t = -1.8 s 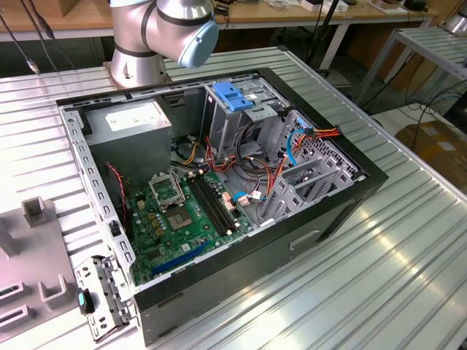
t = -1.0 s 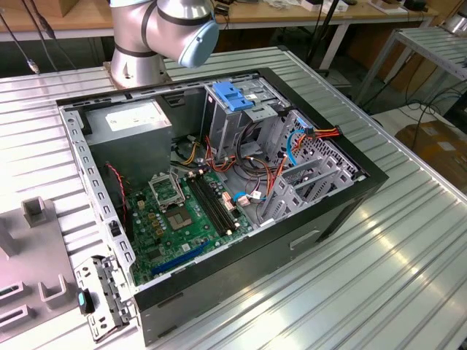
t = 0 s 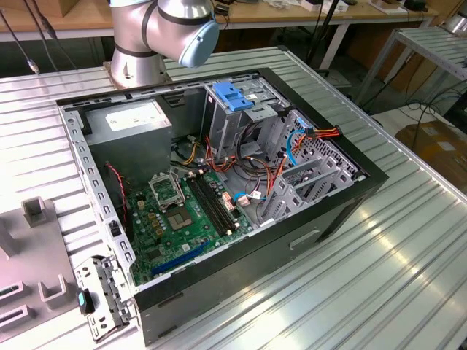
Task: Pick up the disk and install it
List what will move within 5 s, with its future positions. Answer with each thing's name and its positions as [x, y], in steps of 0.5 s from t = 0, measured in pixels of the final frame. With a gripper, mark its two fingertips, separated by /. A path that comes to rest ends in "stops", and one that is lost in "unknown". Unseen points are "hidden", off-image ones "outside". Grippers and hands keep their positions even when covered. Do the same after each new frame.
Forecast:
hard disk in blue caddy: hidden [2, 116] [3, 113] [5, 107] [7, 100] [9, 92] [10, 85] [12, 77] [15, 71] stops

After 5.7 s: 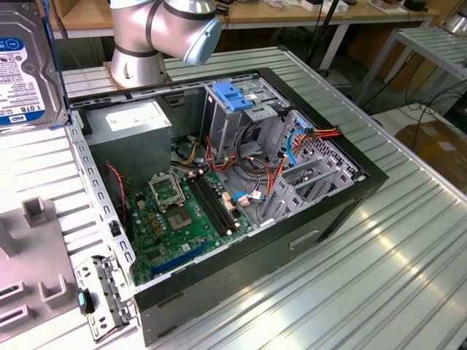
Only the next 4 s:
hard disk in blue caddy: [20, 70] [22, 71] [27, 71] [31, 71] [36, 70] [44, 69] [54, 69] [62, 69] [69, 70]
gripper: outside outside outside outside outside outside [14, 42]/[18, 57] [22, 43]/[27, 58] [31, 44]/[36, 58]

